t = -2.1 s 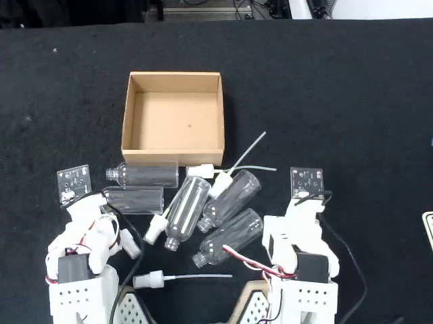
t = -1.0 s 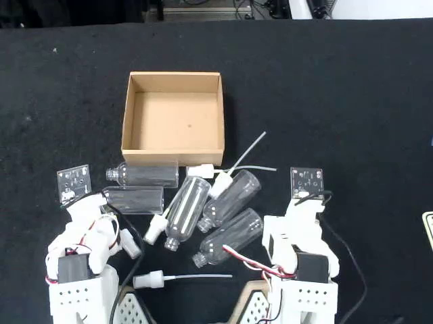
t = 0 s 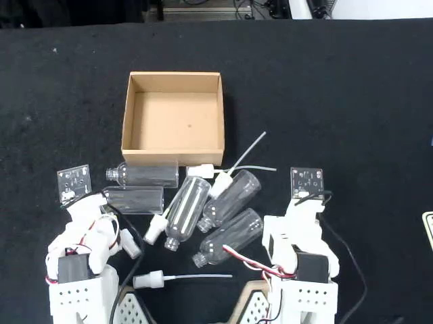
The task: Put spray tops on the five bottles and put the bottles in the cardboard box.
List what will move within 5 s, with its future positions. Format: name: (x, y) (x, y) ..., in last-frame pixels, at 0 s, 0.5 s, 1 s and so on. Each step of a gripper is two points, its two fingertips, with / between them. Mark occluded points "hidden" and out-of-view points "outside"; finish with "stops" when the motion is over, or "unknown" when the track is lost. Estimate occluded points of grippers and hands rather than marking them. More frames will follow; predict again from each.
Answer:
clear plastic bottle: (129, 200) (129, 200) (129, 200) (129, 200) (129, 200) (129, 200) (118, 200) (110, 199) (103, 199) (99, 201) (95, 205)
left gripper: (97, 210)/(103, 209) (70, 203)/(77, 201) (29, 185)/(36, 182) (63, 182)/(72, 179) (92, 182)/(101, 179) (114, 186)/(122, 182) (100, 191)/(110, 186) (88, 206)/(97, 181) (78, 224)/(86, 174) (71, 224)/(81, 172) (64, 220)/(76, 171)
right gripper: (284, 211)/(291, 211) (280, 197)/(288, 197) (279, 181)/(286, 180) (287, 166)/(294, 165) (289, 158)/(296, 158) (283, 162)/(290, 162) (283, 161)/(289, 161) (277, 163)/(284, 163) (269, 166)/(276, 165) stops

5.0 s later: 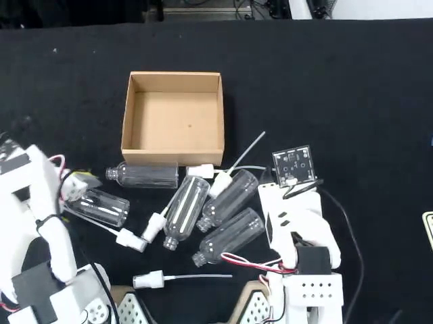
clear plastic bottle: (95, 205) (95, 207) (74, 199) (19, 204) (40, 227) (43, 228) (44, 229) (45, 229) (46, 229) hidden hidden
white spray top with tube: (117, 233) (117, 233) (114, 259) stops
left gripper: (64, 220)/(76, 171) (81, 228)/(97, 179) (60, 213)/(73, 169) (3, 206)/(32, 225) (24, 228)/(51, 257) (33, 213)/(62, 236) (35, 214)/(63, 238) (38, 214)/(66, 238) (39, 216)/(67, 240) outside outside
right gripper: (268, 167)/(275, 165) (268, 167)/(275, 165) (268, 167)/(275, 165) (268, 167)/(275, 165) (268, 167)/(275, 165) (268, 167)/(275, 165) (268, 167)/(275, 165) (268, 167)/(275, 165) (260, 170)/(266, 168) (223, 194)/(230, 187) (162, 239)/(169, 222)

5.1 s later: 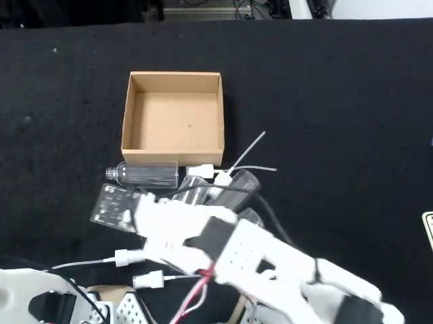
clear plastic bottle: hidden hidden hidden hidden hidden (19, 194) (44, 189) (56, 187) (60, 192) (63, 197) (65, 200)
white spray top with tube: (114, 259) (114, 259) (113, 259) (109, 252) (148, 209) (262, 127) (316, 159) (328, 189) (327, 192) (326, 195) (324, 202)
left gripper: outside outside outside outside outside (0, 185)/(26, 176) (21, 174)/(47, 161) (32, 171)/(58, 157) (36, 177)/(62, 162) (39, 182)/(65, 167) (41, 186)/(67, 170)
right gripper: (150, 248)/(157, 229) (130, 261)/(136, 238) (121, 267)/(124, 246) (118, 260)/(121, 244) (156, 222)/(163, 209) (261, 148)/(276, 144) (309, 173)/(324, 175) (318, 197)/(334, 201) (317, 200)/(333, 204) (316, 203)/(332, 207) (315, 207)/(330, 212)

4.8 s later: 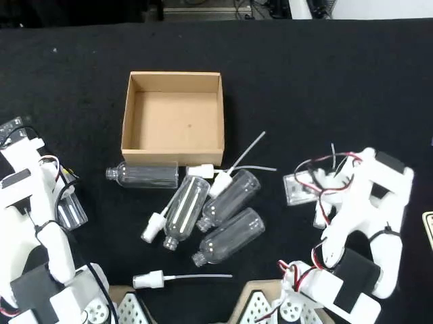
clear plastic bottle: (65, 200) (65, 200) (65, 200) (65, 200) (65, 200) (65, 200) (65, 200) (65, 200) (63, 198) (67, 188) (75, 169)
white spray top with tube: (325, 197) (321, 209) (333, 196) (332, 201) (332, 200) (329, 222) (350, 222) (351, 220) (355, 220) hidden hidden
left gripper: (41, 186)/(67, 170) (41, 186)/(67, 170) (41, 186)/(67, 170) (41, 186)/(67, 170) (41, 186)/(67, 170) (41, 186)/(67, 170) (41, 186)/(67, 170) (41, 186)/(67, 170) (38, 182)/(64, 167) (42, 173)/(72, 160) (55, 155)/(90, 146)
right gripper: (316, 205)/(332, 209) (314, 209)/(327, 218) (325, 192)/(335, 205) (323, 198)/(334, 210) (323, 198)/(334, 210) (321, 223)/(336, 205) (340, 224)/(350, 213) (341, 222)/(352, 211) (344, 216)/(357, 207) (329, 168)/(344, 165) (265, 98)/(287, 95)

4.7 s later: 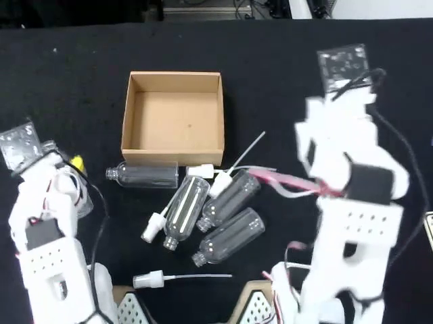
clear plastic bottle: (70, 182) (79, 161) (106, 152) (144, 151) (161, 152) (163, 153) (163, 153) (163, 153) (163, 153) (125, 152) (21, 137)
white spray top with tube: hidden (211, 51) (202, 57) (187, 67) (182, 75) (182, 81) (183, 94) (176, 110) (164, 130) (123, 128) (12, 122)
left gripper: (46, 168)/(78, 156) (61, 147)/(98, 139) (92, 136)/(129, 134) (133, 132)/(169, 138) (151, 131)/(187, 140) (153, 132)/(189, 140) (153, 132)/(189, 140) (153, 132)/(189, 140) (153, 132)/(189, 140) (110, 135)/(148, 138) (0, 128)/(42, 113)
right gripper: (318, 138)/(334, 138) (229, 71)/(256, 67) (183, 51)/(216, 42) (166, 62)/(202, 50) (161, 70)/(198, 58) (162, 76)/(199, 65) (164, 89)/(200, 76) (156, 103)/(193, 86) (208, 107)/(229, 90) (257, 135)/(265, 133) (253, 151)/(260, 149)

